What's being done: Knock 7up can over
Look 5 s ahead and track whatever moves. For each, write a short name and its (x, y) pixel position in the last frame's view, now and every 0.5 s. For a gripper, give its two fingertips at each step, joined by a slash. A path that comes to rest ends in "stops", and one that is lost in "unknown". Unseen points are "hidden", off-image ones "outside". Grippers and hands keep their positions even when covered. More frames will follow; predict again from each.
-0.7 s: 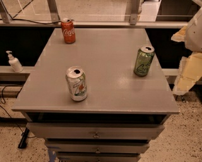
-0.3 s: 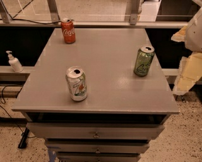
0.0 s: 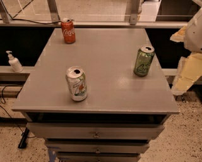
white 7up can: (77, 84) (77, 84) (77, 84) (77, 84) (77, 84) (77, 84) (77, 84) (70, 75) (61, 68) (53, 66) (49, 68)
robot gripper: (176, 92)/(171, 38) (158, 102)/(159, 49) (139, 108)/(145, 57) (120, 112)/(130, 65) (102, 109)/(116, 66) (87, 102)/(104, 64) (74, 95)/(93, 61) (62, 83)/(84, 54) (56, 71)/(79, 45) (57, 65)/(80, 38) (72, 66)/(92, 35)

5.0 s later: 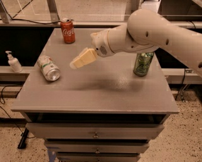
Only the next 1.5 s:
white 7up can: (49, 68) (49, 68) (52, 67) (55, 66)
robot gripper: (72, 66)/(92, 35) (91, 69)/(105, 32) (109, 69)/(118, 28) (134, 65)/(142, 18)

